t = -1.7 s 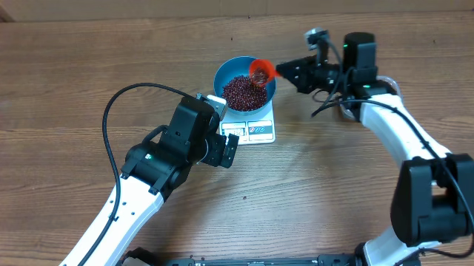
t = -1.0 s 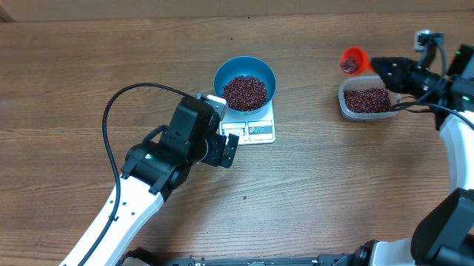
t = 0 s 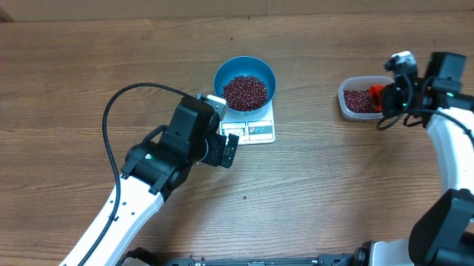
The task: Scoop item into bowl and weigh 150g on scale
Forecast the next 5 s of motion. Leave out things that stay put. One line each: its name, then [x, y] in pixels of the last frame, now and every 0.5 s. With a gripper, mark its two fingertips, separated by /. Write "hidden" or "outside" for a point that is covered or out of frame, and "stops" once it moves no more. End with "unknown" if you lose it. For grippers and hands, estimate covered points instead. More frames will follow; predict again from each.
red scoop with blue handle tip: [381, 98] [368, 84] [329, 72] [272, 73] [257, 81] [257, 85] [254, 93] [244, 84] stops
robot's right gripper: [382, 93]/[382, 93] [384, 88]/[384, 88] [325, 63]/[325, 63] [271, 69]/[271, 69] [260, 82]/[260, 82] [262, 84]/[262, 84] [255, 93]/[255, 93] [250, 82]/[250, 82] stops

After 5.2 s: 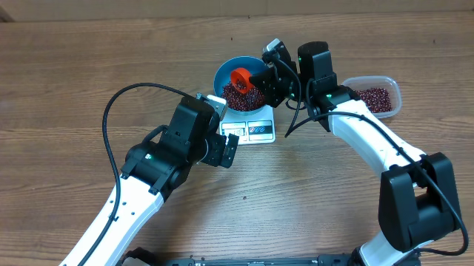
red scoop with blue handle tip: [247, 81] [251, 78] [251, 78] [251, 78] [252, 78] [254, 77] [272, 69] [320, 64] [378, 75] [394, 90] [381, 91]
robot's right gripper: [253, 78]/[253, 78] [256, 78]/[256, 78] [256, 76]/[256, 76] [256, 77]/[256, 77] [255, 77]/[255, 77] [255, 77]/[255, 77] [273, 68]/[273, 68] [342, 56]/[342, 56] [395, 72]/[395, 72] [400, 89]/[400, 89] [377, 93]/[377, 93]

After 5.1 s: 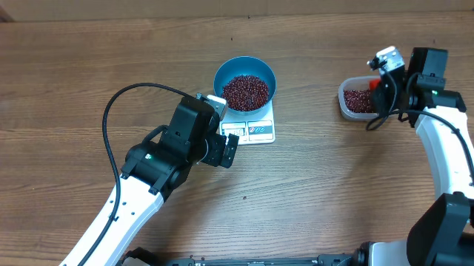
red scoop with blue handle tip: [378, 90] [379, 93] [373, 104] stops
robot's right gripper: [379, 88]/[379, 88] [380, 89]/[380, 89] [375, 93]/[384, 102] [368, 92]/[391, 117] [364, 98]/[392, 119] [371, 99]/[409, 107] [375, 93]/[414, 99] stops

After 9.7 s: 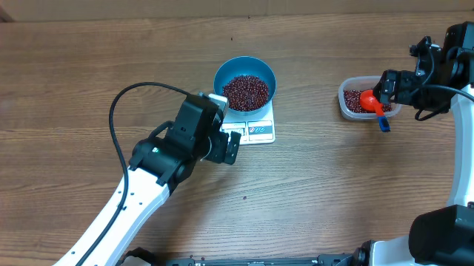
robot's left gripper: [200, 128]/[236, 138] [209, 143]/[244, 146] [211, 146]/[246, 150] [211, 146]/[246, 150] [211, 146]/[246, 150] [211, 146]/[246, 150] [211, 146]/[246, 150] [211, 146]/[246, 150] [213, 150]/[247, 160] [196, 158]/[229, 179] [173, 151]/[210, 172]

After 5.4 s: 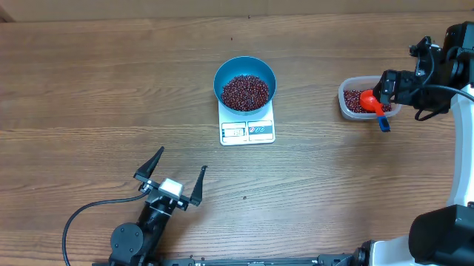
robot's left gripper: [164, 148]/[203, 166] [150, 154]/[190, 162] [143, 154]/[183, 160] [123, 156]/[164, 155] stops
robot's right gripper: [375, 93]/[414, 99] [375, 93]/[414, 99] [375, 93]/[414, 99] [375, 93]/[414, 99] [375, 93]/[414, 99] [375, 93]/[414, 99] [375, 93]/[414, 99] [375, 93]/[414, 99] [375, 93]/[414, 99] [376, 89]/[415, 94] [375, 75]/[413, 79]

